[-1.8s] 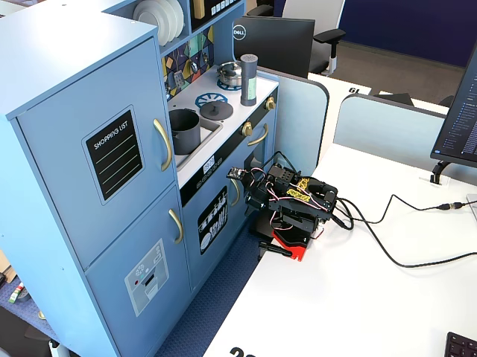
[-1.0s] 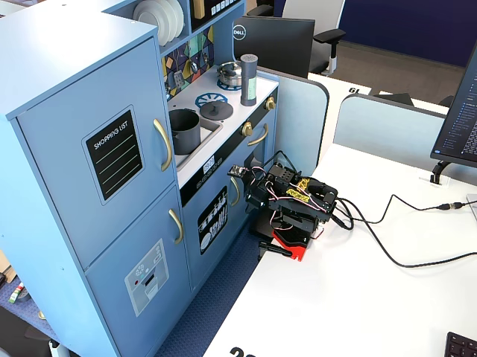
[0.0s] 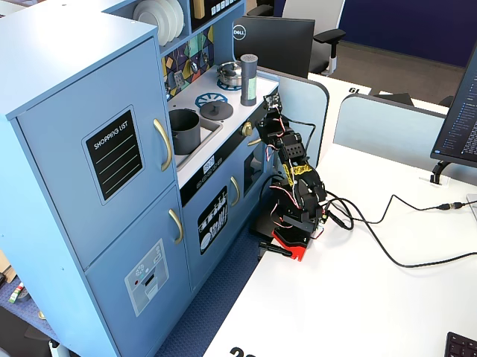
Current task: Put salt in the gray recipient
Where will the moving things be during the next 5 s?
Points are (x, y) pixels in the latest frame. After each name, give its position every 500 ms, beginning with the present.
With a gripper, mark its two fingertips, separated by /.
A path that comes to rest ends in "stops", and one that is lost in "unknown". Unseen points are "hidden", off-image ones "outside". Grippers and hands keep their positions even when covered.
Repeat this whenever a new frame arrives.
gray cylindrical salt shaker: (249, 80) (249, 80) (249, 80) (249, 80) (249, 80) (249, 80) (247, 79) (236, 68) (208, 77) (191, 85) (178, 90)
black robot gripper: (255, 124)/(259, 123) (249, 106)/(260, 108) (243, 91)/(260, 93) (236, 85)/(257, 86) (232, 83)/(254, 82) (230, 79)/(252, 79) (233, 76)/(251, 77) (224, 61)/(243, 67) (201, 64)/(214, 74) (188, 71)/(197, 87) (178, 78)/(182, 99)

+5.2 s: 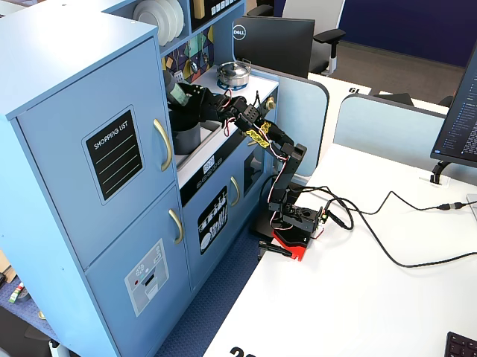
gray cylindrical salt shaker: (177, 94) (174, 90) (177, 103) (173, 95) (176, 100) (176, 86) (234, 60) (250, 61) (250, 68) (250, 75) (251, 80)
black robot gripper: (177, 83)/(180, 105) (174, 77)/(177, 100) (176, 92)/(179, 113) (171, 83)/(175, 106) (174, 88)/(178, 111) (168, 71)/(181, 89) (222, 52)/(241, 61) (236, 57)/(255, 60) (237, 64)/(255, 67) (237, 71)/(255, 73) (237, 76)/(255, 78)

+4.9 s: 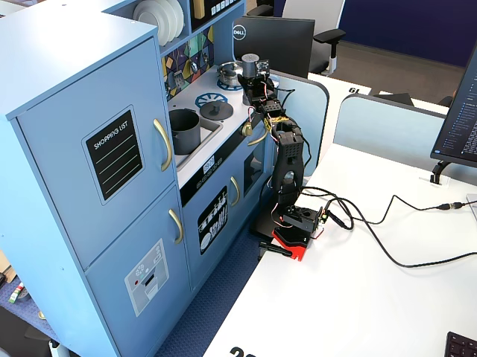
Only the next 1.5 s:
black robot gripper: (238, 75)/(255, 77) (232, 80)/(255, 80) (238, 89)/(259, 88) (240, 158)/(246, 157)

